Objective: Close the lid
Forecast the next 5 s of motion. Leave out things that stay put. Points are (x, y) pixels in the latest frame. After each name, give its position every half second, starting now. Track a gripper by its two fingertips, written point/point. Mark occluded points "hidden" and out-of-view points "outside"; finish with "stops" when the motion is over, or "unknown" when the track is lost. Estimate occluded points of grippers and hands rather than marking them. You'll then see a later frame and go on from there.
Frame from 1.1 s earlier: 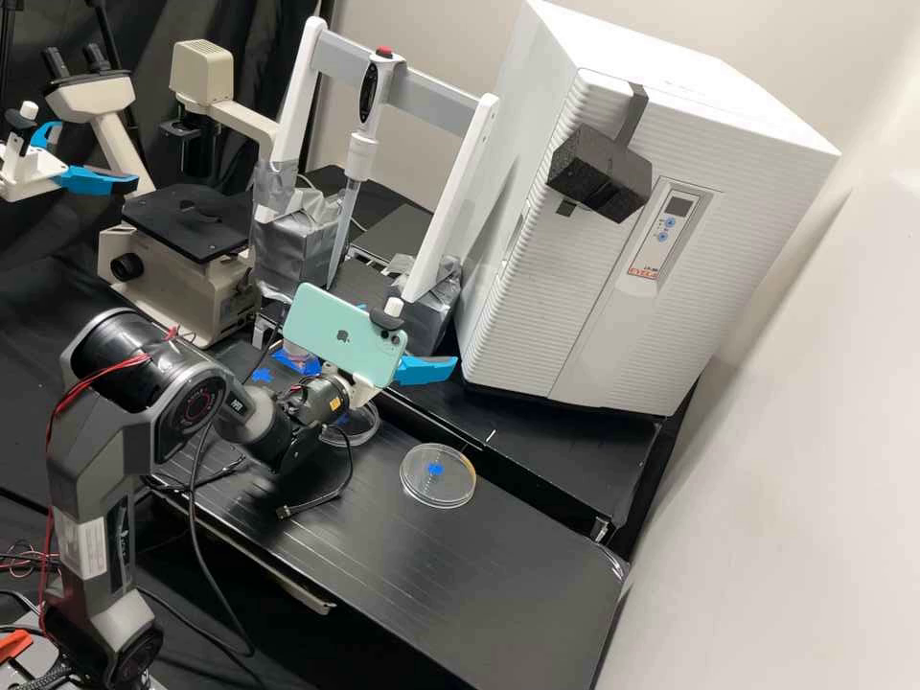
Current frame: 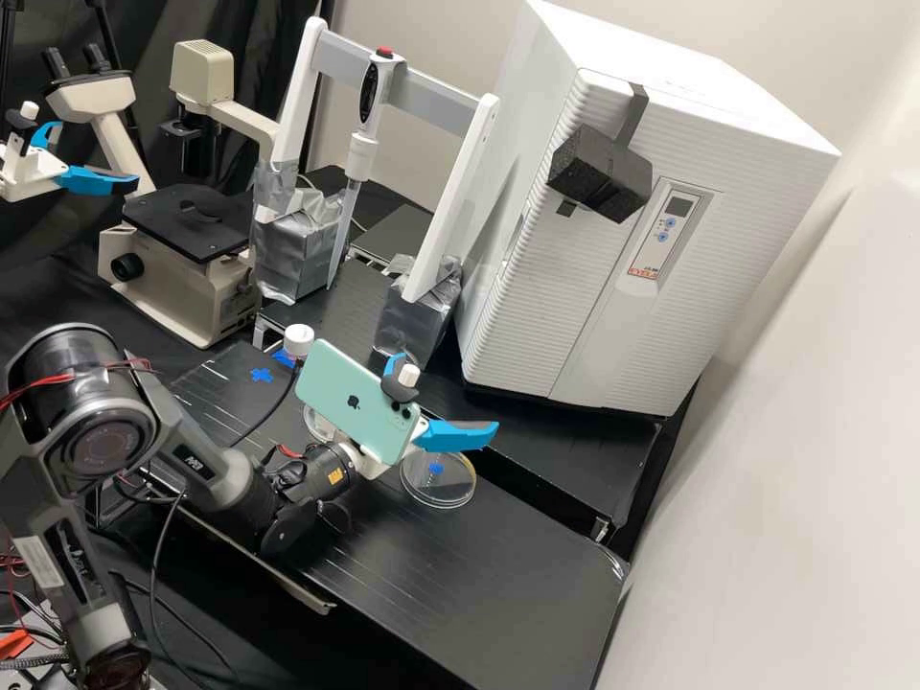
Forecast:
clear petri dish lid: (437, 474) (437, 474) (437, 474) (437, 474) (437, 474) (436, 472) (432, 463) (432, 453) (401, 413) (352, 372) (324, 390)
robot's right gripper: (498, 440)/(415, 370) (500, 487)/(422, 410) (499, 511)/(421, 432) (489, 529)/(413, 446) (474, 510)/(423, 455) (472, 506)/(420, 452) (467, 498)/(415, 446) (467, 495)/(414, 443) (458, 443)/(400, 392) (399, 389)/(330, 356) (371, 406)/(300, 382)

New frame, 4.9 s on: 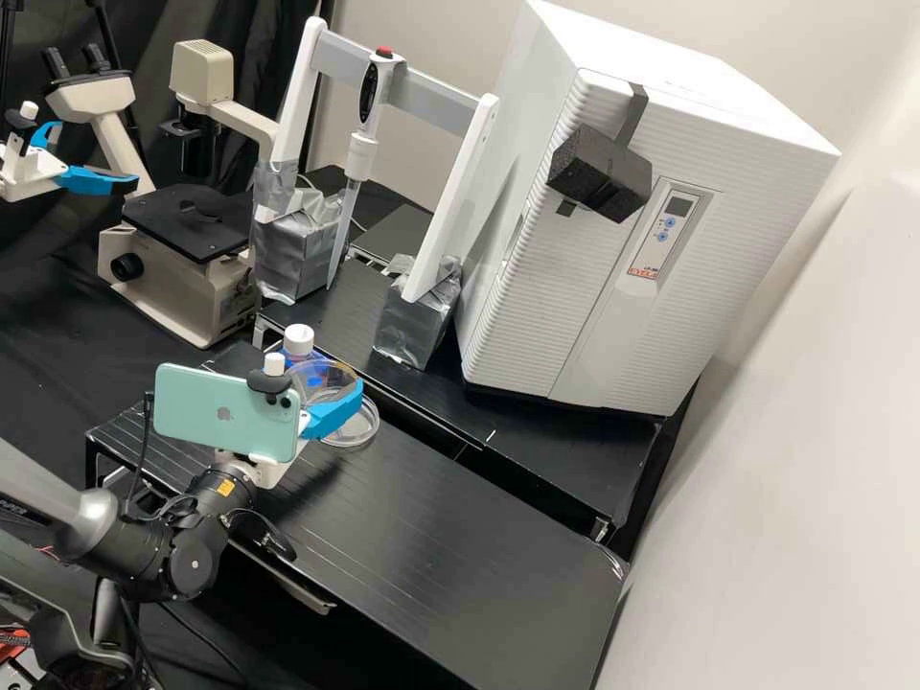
clear petri dish lid: (322, 387) (332, 405) (338, 410) (338, 405) (342, 405) (346, 408) (337, 407) (339, 409) (341, 412) stops
robot's right gripper: (370, 399)/(298, 376) (379, 421)/(310, 394) (381, 427)/(312, 400) (384, 429)/(315, 399) (396, 424)/(329, 392) (391, 426)/(323, 394) (385, 430)/(317, 398) (391, 434)/(323, 400) (404, 449)/(302, 401) (390, 407)/(283, 371) (408, 381)/(307, 320)

